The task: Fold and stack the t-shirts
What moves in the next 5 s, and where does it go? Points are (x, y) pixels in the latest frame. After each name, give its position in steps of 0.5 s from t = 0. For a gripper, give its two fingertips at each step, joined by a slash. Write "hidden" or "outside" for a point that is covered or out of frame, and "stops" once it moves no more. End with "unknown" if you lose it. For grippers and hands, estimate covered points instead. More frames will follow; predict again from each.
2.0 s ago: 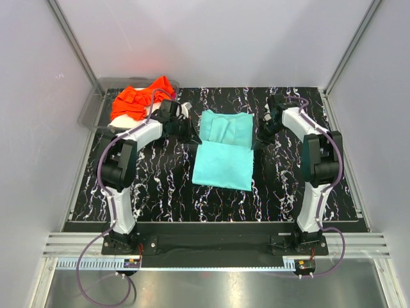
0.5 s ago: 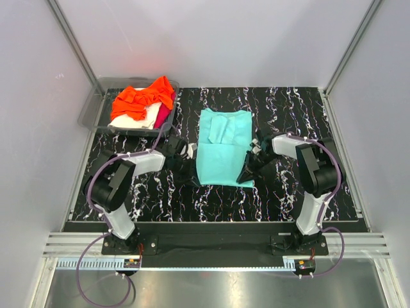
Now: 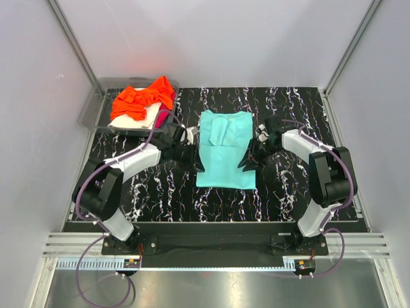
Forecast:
turquoise t-shirt: (226, 151) (226, 152) (225, 153) (225, 153) (225, 153) (224, 153) (224, 153) (224, 153) (224, 153) (224, 152) (224, 160)
robot's left gripper: (201, 171)/(204, 171) (203, 185)/(206, 184) (200, 183)/(204, 183) (205, 155)/(208, 154) (202, 149)/(206, 148) (187, 146)/(197, 144) (183, 198)/(191, 189) (189, 198)/(193, 189) (196, 193)/(199, 185) (197, 191)/(198, 188) (195, 192)/(195, 192)
robot's right gripper: (239, 167)/(243, 170) (230, 182)/(234, 184) (250, 181)/(254, 184) (248, 157)/(249, 159) (250, 150)/(252, 152) (265, 147)/(274, 156) (255, 185)/(264, 196) (252, 190)/(257, 201) (250, 184)/(254, 192) (251, 187)/(252, 190) (255, 194)/(255, 194)

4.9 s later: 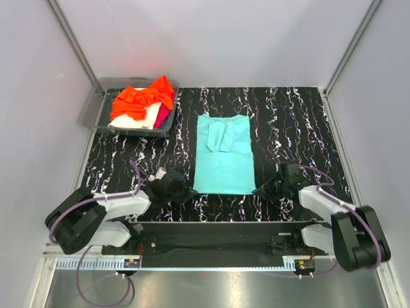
turquoise t-shirt: (224, 155) (225, 171) (227, 175) (225, 166) (222, 155) (220, 141) (219, 138) (219, 138) (218, 147) (213, 170) (211, 178)
robot's left gripper: (196, 192)/(196, 192) (192, 202)/(192, 202) (200, 189)/(200, 189) (202, 149)/(202, 149) (199, 136)/(199, 136) (197, 122)/(197, 122) (189, 116)/(196, 113) (188, 137)/(197, 136) (188, 143)/(198, 143) (185, 161)/(197, 161) (220, 171)/(230, 176)
robot's right gripper: (254, 192)/(254, 192) (259, 204)/(259, 204) (260, 202)/(260, 202) (257, 161)/(257, 161) (253, 143)/(253, 143) (249, 129)/(249, 129) (247, 115)/(255, 125) (242, 137)/(252, 147) (236, 160)/(238, 161) (207, 187)/(219, 196) (249, 179)/(255, 185)

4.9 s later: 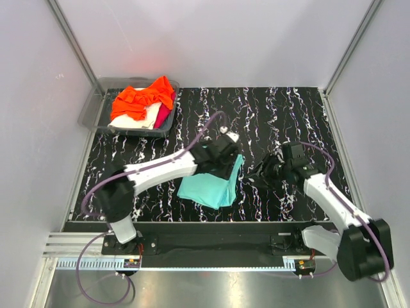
turquoise t-shirt: (211, 178) (211, 178) (211, 178) (215, 176) (217, 175) stops
robot's left gripper: (217, 170)/(227, 174) (224, 170)/(232, 174) (226, 174)/(226, 174) (228, 163)/(228, 163) (229, 161)/(229, 161) (235, 164)/(235, 164) (237, 164)/(238, 165) (225, 153)/(232, 154) (203, 176)/(205, 176) (201, 185)/(204, 185) (204, 180)/(207, 180)
robot's right gripper: (246, 177)/(252, 183) (253, 179)/(259, 185) (249, 177)/(251, 179) (238, 165)/(238, 165) (234, 166)/(234, 166) (234, 166)/(234, 166) (234, 166)/(234, 166) (251, 156)/(255, 160) (232, 170)/(234, 171) (247, 181)/(248, 181) (226, 173)/(227, 174)

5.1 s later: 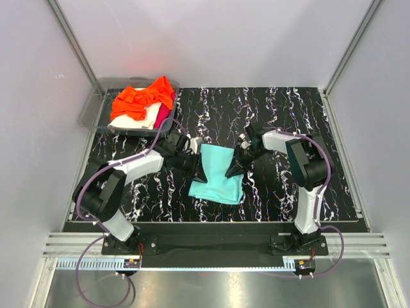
turquoise t-shirt: (219, 174) (230, 181) (232, 183) (232, 183) (232, 183) (232, 183) (232, 183) (232, 181) stops
robot's left gripper: (204, 181)/(207, 181) (203, 184)/(206, 184) (210, 195)/(212, 195) (208, 197)/(210, 197) (222, 194)/(225, 195) (240, 209)/(243, 210) (247, 216)/(250, 217) (248, 220)/(250, 220) (252, 204)/(256, 207) (250, 205)/(250, 205) (252, 206)/(252, 206)
robot's right gripper: (226, 175)/(227, 176) (240, 186)/(242, 188) (238, 197)/(239, 198) (246, 197)/(249, 199) (256, 167)/(259, 169) (259, 169)/(259, 169) (258, 169)/(259, 170) (257, 166)/(258, 166) (256, 165)/(257, 166) (256, 165)/(257, 165) (256, 161)/(257, 162)

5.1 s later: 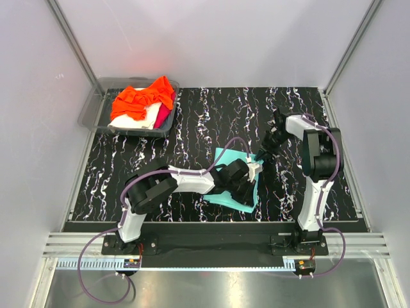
turquoise t-shirt: (233, 179) (233, 176) (233, 176) (233, 176) (231, 175) (224, 172) (223, 171) (223, 171) (223, 171) (218, 174) (218, 175)
robot's left gripper: (252, 206)/(253, 206) (250, 199)/(255, 202) (226, 151)/(229, 151) (231, 159)/(233, 159) (219, 157)/(221, 157) (207, 152)/(212, 152) (203, 156)/(206, 155) (204, 154)/(206, 154) (203, 154)/(206, 154) (198, 153)/(203, 152) (194, 159)/(200, 160)
robot's right gripper: (256, 160)/(257, 160) (257, 147)/(266, 152) (248, 164)/(252, 168) (226, 190)/(227, 191) (238, 183)/(240, 185) (245, 168)/(250, 171) (208, 171)/(208, 171) (202, 178)/(202, 178) (203, 187)/(203, 187) (213, 188)/(222, 193) (233, 197)/(246, 208)

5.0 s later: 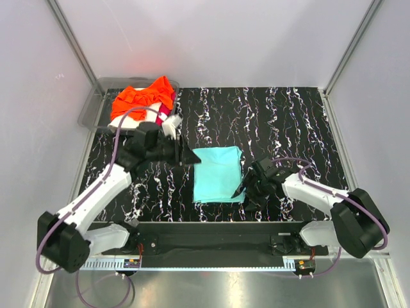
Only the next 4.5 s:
turquoise t-shirt: (218, 175) (218, 175) (218, 174) (219, 174) (254, 179) (290, 184) (318, 189) (322, 189) stops
robot's left gripper: (194, 160)/(200, 160) (192, 180)/(198, 180) (193, 180)/(199, 181) (195, 179)/(201, 180) (193, 178)/(199, 178) (192, 176)/(197, 177) (193, 177)/(197, 179) (193, 178)/(197, 179) (192, 179)/(197, 180) (185, 194)/(193, 193)
robot's right gripper: (233, 197)/(246, 208) (229, 192)/(239, 201) (234, 193)/(242, 202) (243, 194)/(243, 194) (282, 178)/(282, 178) (317, 186)/(317, 186) (342, 196)/(342, 196) (344, 195)/(345, 195) (336, 161)/(353, 179) (258, 174)/(274, 186)

